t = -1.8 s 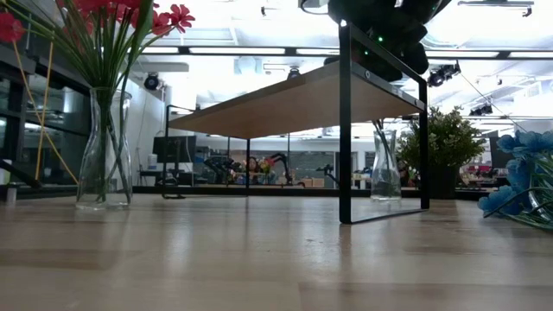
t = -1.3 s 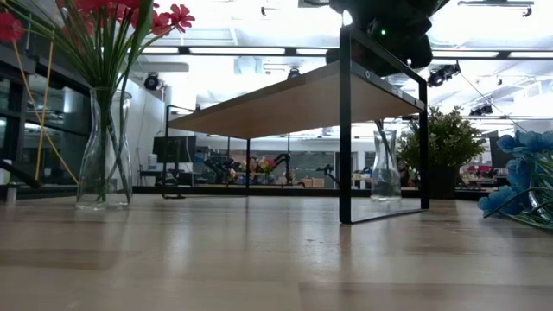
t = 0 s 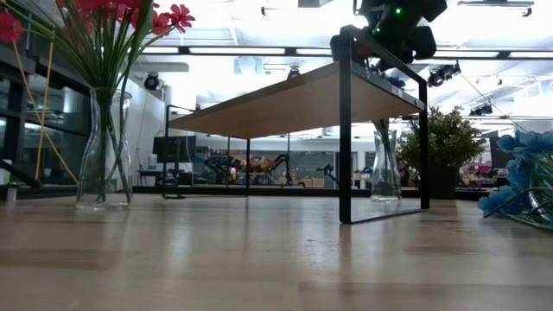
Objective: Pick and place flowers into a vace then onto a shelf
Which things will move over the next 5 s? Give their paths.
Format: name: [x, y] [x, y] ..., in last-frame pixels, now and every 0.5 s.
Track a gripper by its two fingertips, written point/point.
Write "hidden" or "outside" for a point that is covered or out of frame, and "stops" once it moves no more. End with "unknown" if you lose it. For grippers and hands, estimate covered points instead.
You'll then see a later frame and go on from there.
robot's right gripper: [356, 73]/[379, 70] [356, 65]/[383, 64] [357, 70]/[384, 69] [346, 67]/[372, 68] [350, 62]/[376, 63] [344, 27]/[369, 33] outside outside outside outside outside

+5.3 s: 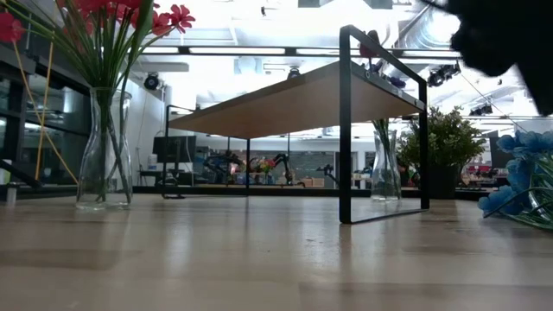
blue flower bunch: [525, 181] [525, 181] [525, 182] [526, 190] [527, 195] [520, 190] [496, 177] [512, 133] [486, 47] [403, 9] hidden
robot's right gripper: outside outside [545, 164]/outside outside outside outside outside outside outside outside outside

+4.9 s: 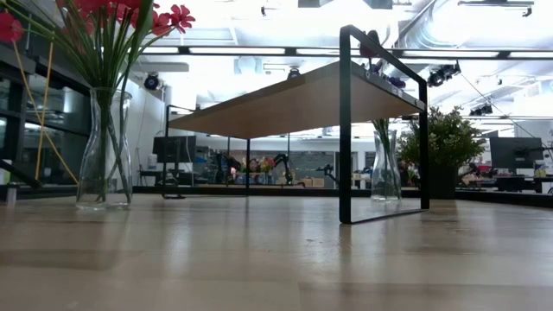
blue flower bunch: hidden hidden hidden [391, 12] [392, 14] [393, 17] [390, 21] [382, 30] [378, 46] [378, 54] [377, 63]
robot's right gripper: outside outside outside [392, 13]/[392, 13] [382, 34]/[383, 34] [389, 37]/[389, 36] [387, 41]/[388, 41] [379, 51]/[380, 51] [378, 68]/[379, 68] [379, 66]/[380, 65] [378, 77]/[378, 77]

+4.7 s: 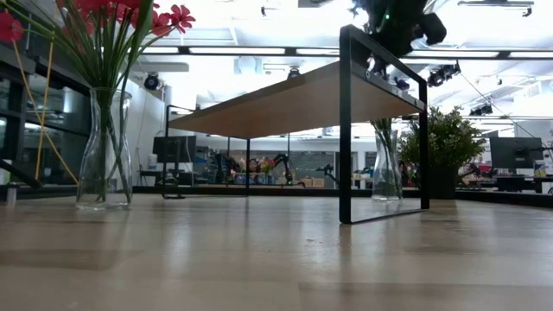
blue flower bunch: [378, 55] [376, 69] [374, 82] [370, 91] [367, 94] [367, 90] [365, 85] [364, 83] [365, 85] [365, 90] [365, 92]
robot's right gripper: [378, 68]/[379, 68] [377, 78]/[379, 78] [376, 90]/[380, 89] [375, 98]/[386, 96] [387, 112]/[400, 108] [389, 110]/[403, 106] [397, 98]/[411, 95] [400, 87]/[415, 85] [400, 76]/[415, 76] [394, 64]/[409, 65] [405, 64]/[419, 66]

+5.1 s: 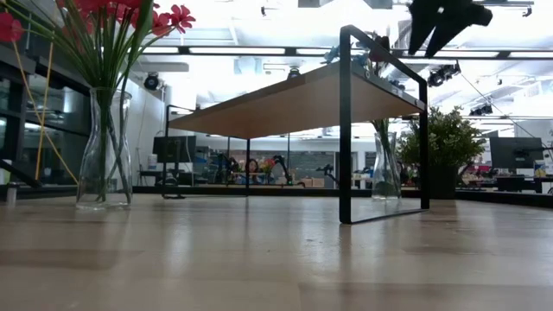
robot's left gripper: outside outside outside outside outside outside outside outside outside [26, 96]/[61, 86] [57, 128]/[89, 120]
robot's right gripper: [411, 58]/[424, 61] [451, 43]/[463, 49] [490, 74]/[503, 78] [493, 70]/[506, 75] [478, 64]/[491, 72] [466, 62]/[474, 68] [463, 47]/[468, 55] [471, 26]/[473, 39] [469, 20]/[470, 34] [467, 15]/[469, 31] [468, 13]/[469, 30]

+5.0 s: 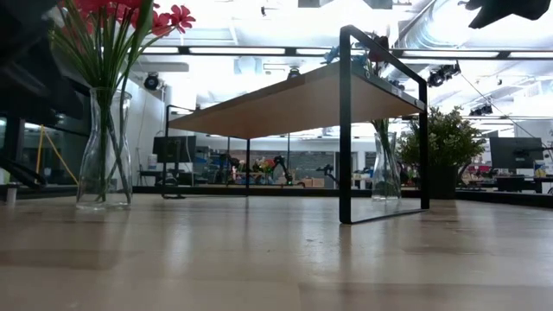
robot's left gripper: [57, 128]/[89, 120] [75, 127]/[106, 119] [79, 126]/[110, 117] [93, 116]/[121, 106] [94, 116]/[133, 99] [91, 107]/[128, 96] [78, 108]/[116, 102] [81, 106]/[121, 97] [97, 75]/[140, 50] [76, 93]/[125, 67] [78, 92]/[131, 63]
robot's right gripper: [468, 13]/[469, 30] [468, 13]/[470, 30] [469, 13]/[470, 30] [470, 11]/[471, 29] [470, 11]/[471, 29] [471, 11]/[472, 29] [475, 11]/[475, 29] [471, 11]/[471, 29] [482, 14]/[474, 29] [495, 13]/[483, 30] [497, 13]/[485, 30]

